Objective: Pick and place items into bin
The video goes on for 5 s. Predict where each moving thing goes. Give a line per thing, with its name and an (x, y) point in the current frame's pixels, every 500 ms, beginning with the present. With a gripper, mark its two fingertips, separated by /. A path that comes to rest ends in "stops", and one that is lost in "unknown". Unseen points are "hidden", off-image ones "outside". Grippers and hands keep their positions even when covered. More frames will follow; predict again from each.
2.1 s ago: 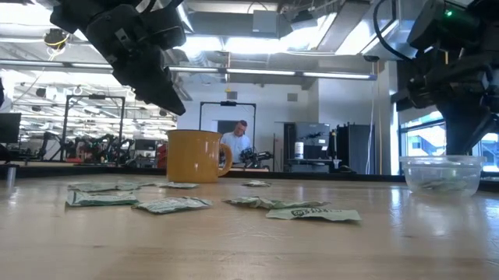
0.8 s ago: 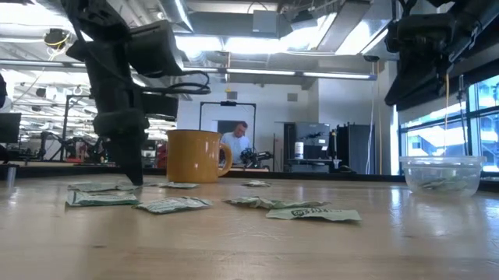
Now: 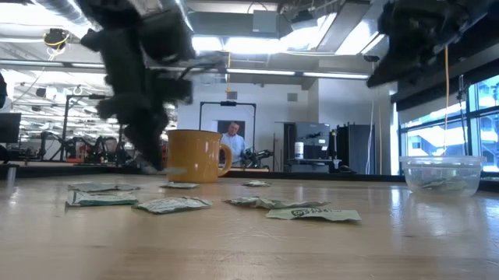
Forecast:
green sweetener packet: (162, 170) (247, 107) (261, 105) (274, 101) (278, 94) (280, 90) (280, 91) (310, 99) (375, 114) (401, 136) (427, 157)
robot's left gripper: (162, 169)/(162, 170) (245, 110)/(245, 110) (266, 106)/(266, 107) (267, 105)/(267, 105) (274, 97)/(274, 97) (275, 95)/(275, 96) (275, 95)/(275, 96) (266, 85)/(269, 94) (246, 106)/(244, 106) (241, 111)/(238, 110) (235, 116)/(232, 115)
robot's right gripper: (367, 82)/(367, 84) (333, 59)/(331, 62) (302, 95)/(302, 100) (287, 86)/(292, 100) (285, 77)/(289, 93) (286, 81)/(288, 88) (287, 85)/(287, 85) (298, 88)/(298, 88) (396, 101)/(396, 101) (443, 130)/(443, 130) (439, 149)/(439, 149)

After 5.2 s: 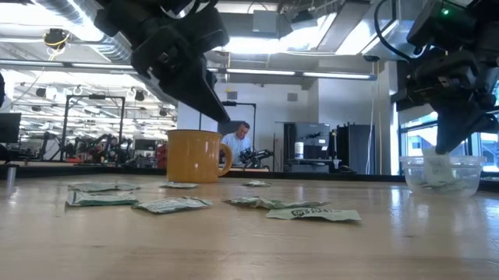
green sweetener packet: (179, 185) (179, 185) (179, 185) (183, 185) (187, 185) (194, 181) (207, 169) (231, 144) (272, 99) (279, 89) (276, 89)
robot's left gripper: (227, 123)/(225, 122) (223, 127)/(220, 126) (201, 144)/(198, 144) (180, 164)/(178, 166) (171, 193)/(168, 196) (168, 195)/(167, 196) (173, 189)/(173, 189) (244, 142)/(244, 142) (274, 100)/(274, 100) (272, 100)/(272, 100) (269, 99)/(269, 99)
robot's right gripper: (440, 151)/(441, 152) (437, 153)/(439, 155) (421, 137)/(427, 141) (391, 112)/(395, 116) (391, 112)/(395, 116) (391, 112)/(395, 116) (383, 106)/(387, 111) (350, 78)/(353, 86) (310, 80)/(314, 88) (288, 72)/(294, 85) (280, 80)/(285, 90)

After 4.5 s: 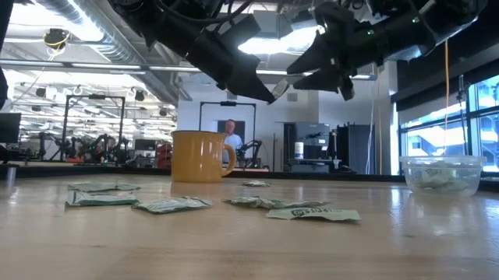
green sweetener packet: (279, 89) (276, 89) (277, 88) (278, 87) (316, 86) (430, 120) (433, 140) (431, 155) (434, 165) (436, 169) (439, 170)
robot's left gripper: (272, 100)/(272, 100) (269, 99)/(269, 99) (271, 97)/(271, 97) (270, 98)/(272, 99) (262, 110)/(265, 113) (266, 117)/(269, 118) (252, 133)/(254, 134) (254, 135)/(255, 133) (250, 138)/(251, 137) stops
robot's right gripper: (288, 72)/(294, 85) (280, 80)/(285, 90) (278, 82)/(281, 88) (280, 86)/(280, 86) (320, 82)/(320, 82) (432, 114)/(432, 114) (433, 134)/(433, 134) (433, 147)/(433, 147) (436, 160)/(436, 160) (442, 164)/(445, 164) (442, 157)/(444, 157)

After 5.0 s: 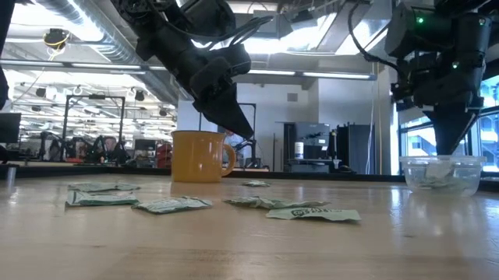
green sweetener packet: (256, 184) (256, 184) (256, 184) (257, 184) (258, 184) (260, 184) (310, 119) (316, 104) (322, 89) (327, 75) (328, 75)
robot's left gripper: (250, 138)/(251, 137) (248, 141)/(249, 141) (257, 155)/(258, 156) (256, 181)/(257, 184) (255, 188)/(256, 190) (262, 182)/(262, 182) (309, 119)/(309, 119) (314, 100)/(313, 101) (321, 77)/(321, 78) stops
robot's right gripper: (442, 157)/(444, 157) (421, 120)/(424, 121) (407, 98)/(410, 100) (403, 97)/(406, 98) (403, 97)/(406, 99) (388, 86)/(391, 90) (346, 75)/(349, 82) (325, 74)/(332, 95) (318, 62)/(324, 88) (321, 66)/(323, 77) (322, 71)/(322, 72)

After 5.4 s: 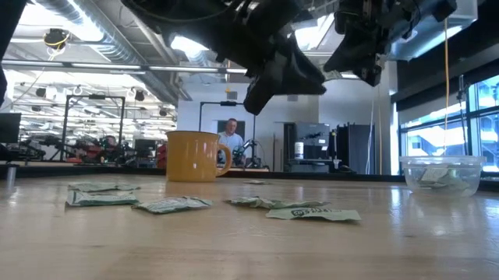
green sweetener packet: (331, 75) (398, 108) (415, 129) (427, 147) (429, 160) (431, 173) stops
green sweetener packet: (257, 182) (257, 182) (257, 182) (257, 182) (257, 182) (257, 182) (257, 182) (257, 182) (268, 174) (282, 163) (296, 152)
robot's left gripper: (323, 82)/(323, 92) (295, 122)/(295, 126) (286, 129)/(287, 133) (285, 131)/(286, 134) (279, 137)/(280, 140) (274, 141)/(277, 144) (259, 159)/(261, 162) (262, 180)/(264, 184) (260, 184)/(260, 186) (261, 184)/(261, 184) (303, 151)/(303, 151)
robot's right gripper: (326, 70)/(326, 70) (400, 104)/(400, 104) (415, 135)/(415, 135) (431, 151)/(431, 151) (430, 154)/(431, 156) (402, 111)/(404, 116) (397, 102)/(399, 107) (396, 103)/(398, 108) (396, 103)/(398, 108) (396, 103)/(398, 108) (388, 95)/(390, 101)

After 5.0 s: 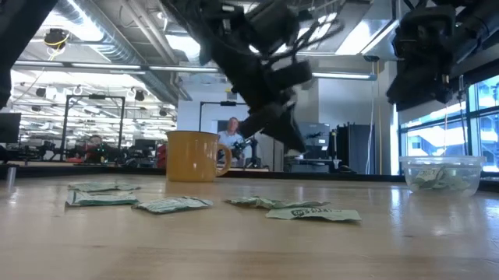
green sweetener packet: (296, 152) (345, 103) (346, 90) (344, 90) (355, 91) (372, 102) (393, 127) (414, 152) (426, 167) (425, 169) (424, 171)
robot's left gripper: (303, 151)/(303, 151) (347, 105)/(347, 105) (347, 89)/(347, 90) (345, 90)/(345, 90) (347, 91)/(346, 97) (316, 123)/(311, 126) (296, 134)/(291, 132) (295, 135)/(290, 134) (275, 149)/(270, 151) (175, 143)/(170, 143) (135, 180)/(130, 183)
robot's right gripper: (388, 95)/(390, 101) (358, 75)/(364, 94) (338, 79)/(343, 97) (340, 84)/(341, 89) (341, 83)/(341, 84) (405, 109)/(405, 109) (437, 145)/(437, 146) (432, 151)/(432, 152) (430, 149)/(434, 154) (411, 117)/(413, 122) (409, 115)/(410, 120)

